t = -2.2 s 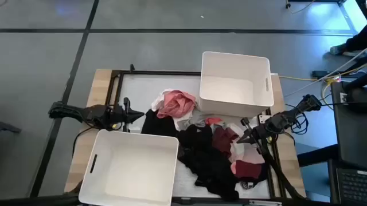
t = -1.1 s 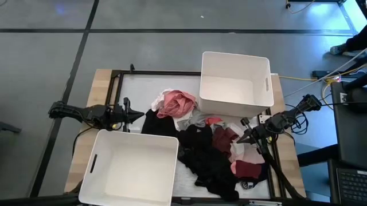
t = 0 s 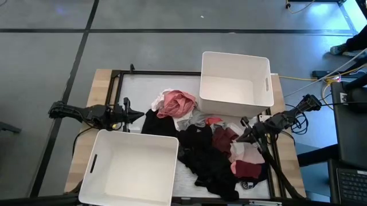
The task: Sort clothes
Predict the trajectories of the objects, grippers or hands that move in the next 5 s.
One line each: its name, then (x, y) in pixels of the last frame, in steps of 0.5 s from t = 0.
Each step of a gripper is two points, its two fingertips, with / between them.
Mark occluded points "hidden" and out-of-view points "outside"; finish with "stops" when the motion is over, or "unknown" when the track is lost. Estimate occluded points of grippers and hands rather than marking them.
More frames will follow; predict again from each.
robot's left gripper: (145, 115)/(145, 115) (142, 111)/(142, 111) (139, 102)/(139, 102) (161, 98)/(161, 98) (180, 98)/(180, 98) (186, 107)/(186, 107) (184, 101)/(186, 105) (180, 104)/(182, 111) (179, 105)/(181, 110) (184, 105)/(184, 105) (186, 103)/(186, 103)
robot's right gripper: (236, 142)/(236, 141) (234, 133)/(234, 133) (243, 122)/(243, 122) (247, 117)/(247, 116) (274, 116)/(274, 116) (272, 116)/(272, 116) (271, 116)/(271, 116) (270, 116)/(270, 116) (269, 117)/(269, 117) (269, 117)/(269, 117) (246, 119)/(246, 119)

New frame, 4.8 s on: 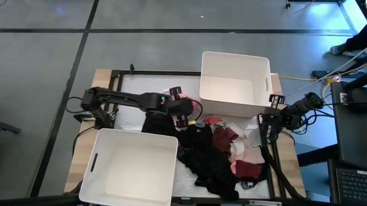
rose pink garment: (181, 106) (183, 111) (174, 123) (163, 138) (152, 153) (160, 155) (161, 158) (159, 162) stops
robot's left gripper: (188, 104)/(188, 104) (181, 102)/(181, 102) (169, 103)/(169, 104) (151, 124)/(151, 125) (148, 141)/(147, 142) (159, 149)/(159, 150) (163, 144)/(163, 146) (169, 125)/(169, 134) (177, 88)/(181, 95) (184, 95)/(187, 101) (181, 97)/(184, 103)
robot's right gripper: (261, 116)/(261, 116) (234, 122)/(234, 122) (229, 123)/(229, 122) (229, 123)/(229, 122) (229, 123)/(229, 123) (227, 126)/(227, 126) (210, 142)/(210, 142) (207, 141)/(207, 141) (205, 138)/(205, 138) stops

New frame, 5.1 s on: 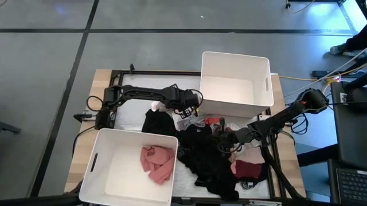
small light pink garment: hidden hidden hidden hidden (188, 109) (181, 120) (170, 137) (161, 149) (154, 157) stops
robot's left gripper: (180, 96)/(182, 102) (179, 95)/(182, 101) (179, 97)/(180, 99) (182, 101)/(182, 101) (184, 103)/(184, 103) (174, 114)/(174, 114) (158, 143)/(158, 143) (150, 158)/(150, 158) (149, 152)/(150, 154) (150, 152)/(151, 158) (165, 132)/(165, 139)

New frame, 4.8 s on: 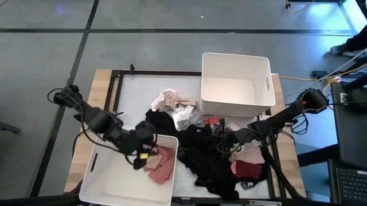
pinkish white garment: (163, 100) (163, 100) (163, 100) (163, 100) (163, 100) (163, 100) (163, 100) (163, 100) (163, 100) hidden (175, 104)
robot's left gripper: (159, 146)/(159, 153) (171, 102)/(173, 108) (163, 81)/(167, 86) (162, 90)/(166, 94) (162, 90)/(166, 95) (159, 94)/(162, 99) (161, 97)/(165, 101) (159, 95)/(163, 99) (161, 98)/(161, 99) (166, 99)/(166, 99) (172, 93)/(172, 93)

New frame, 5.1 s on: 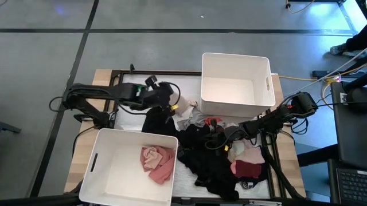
pinkish white garment: (175, 104) (173, 105) (161, 112) (150, 139) (154, 154) (159, 156) stops
robot's left gripper: (171, 92)/(171, 92) (168, 90)/(168, 90) (154, 94)/(154, 94) (137, 119)/(137, 119) (150, 143)/(150, 143) (168, 144)/(168, 144) (169, 136)/(170, 142) (187, 100)/(190, 108) (186, 91)/(190, 98) (183, 96)/(187, 103) (184, 104)/(187, 109)

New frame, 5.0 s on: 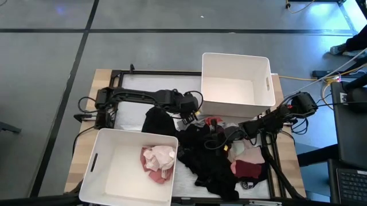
beige pink garment: hidden hidden hidden hidden hidden hidden (178, 126) (165, 149) (162, 153) stops
robot's left gripper: (184, 104)/(187, 109) (181, 105)/(184, 111) (179, 105)/(182, 110) (182, 108)/(182, 109) (183, 105)/(183, 106) (186, 107)/(186, 107) (174, 128)/(174, 128) (155, 152)/(155, 152) (155, 150)/(155, 150) (156, 147)/(156, 148) (157, 141)/(159, 148)

